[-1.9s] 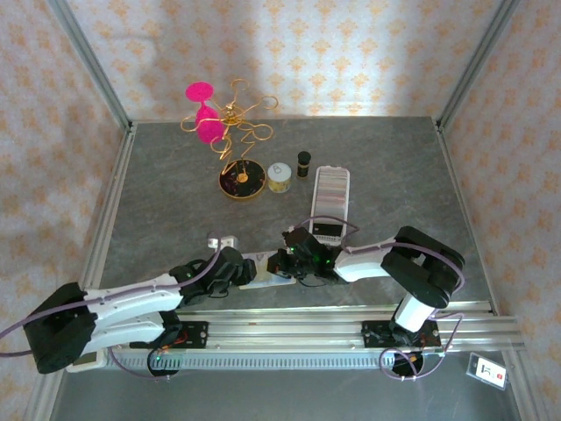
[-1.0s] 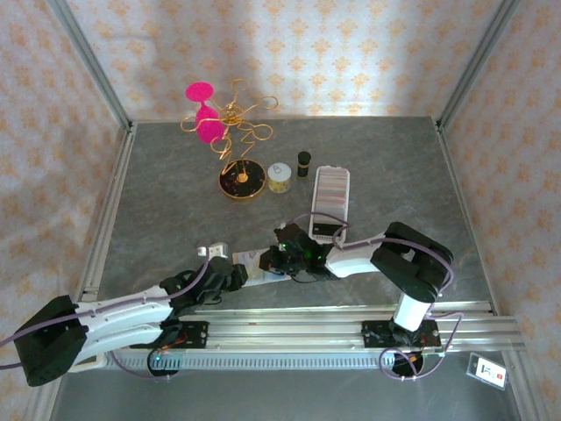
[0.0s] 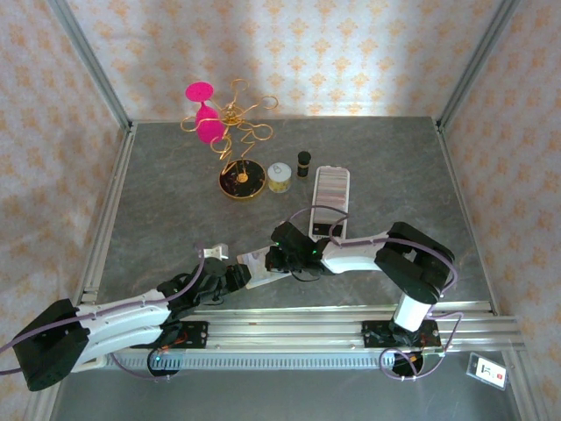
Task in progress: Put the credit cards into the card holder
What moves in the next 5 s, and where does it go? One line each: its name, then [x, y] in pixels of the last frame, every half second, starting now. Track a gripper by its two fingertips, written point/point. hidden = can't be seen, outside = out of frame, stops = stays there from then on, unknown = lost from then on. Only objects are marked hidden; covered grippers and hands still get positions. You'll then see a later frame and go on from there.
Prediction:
robot's left gripper: [242, 273]/[250, 270] [243, 272]/[250, 269] [245, 271]/[245, 271] [239, 269]/[239, 269] [237, 270]/[237, 270] [238, 271]/[238, 271] [238, 271]/[239, 271] [251, 265]/[260, 263] [274, 267]/[277, 267] [260, 270]/[260, 270] [264, 274]/[264, 274]
robot's right gripper: [268, 263]/[268, 263] [265, 263]/[265, 263] [264, 263]/[264, 263] [276, 248]/[286, 250] [300, 255]/[311, 258] [297, 254]/[301, 256] [297, 255]/[297, 255] [294, 260]/[294, 260] [298, 261]/[298, 261] [298, 261]/[298, 261] [293, 261]/[293, 261]

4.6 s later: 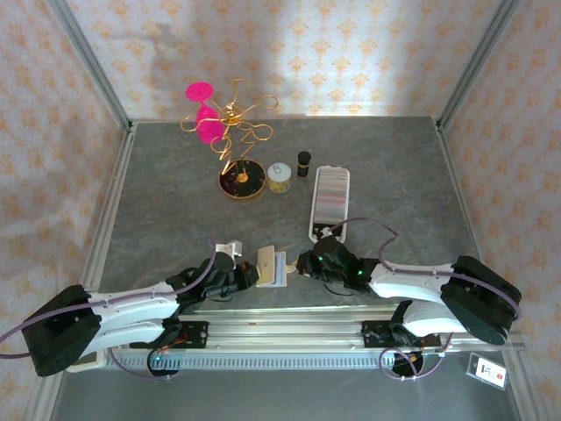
robot's left gripper: [259, 271]/[259, 271] [265, 274]/[266, 274] [267, 274]/[268, 274] [267, 274]/[267, 274] [267, 274]/[267, 274] [267, 274]/[267, 274] [266, 274]/[266, 274] [265, 274]/[266, 274] [264, 274]/[264, 274] [241, 250]/[250, 246] [167, 198]/[197, 183]
robot's right gripper: [298, 261]/[298, 261] [291, 261]/[291, 261] [281, 260]/[281, 260] [279, 261]/[279, 261] [278, 263]/[278, 263] [278, 264]/[278, 264] [275, 264]/[275, 264] [277, 266]/[277, 266] [277, 267]/[277, 267] [268, 262]/[281, 262] [301, 185]/[328, 190]

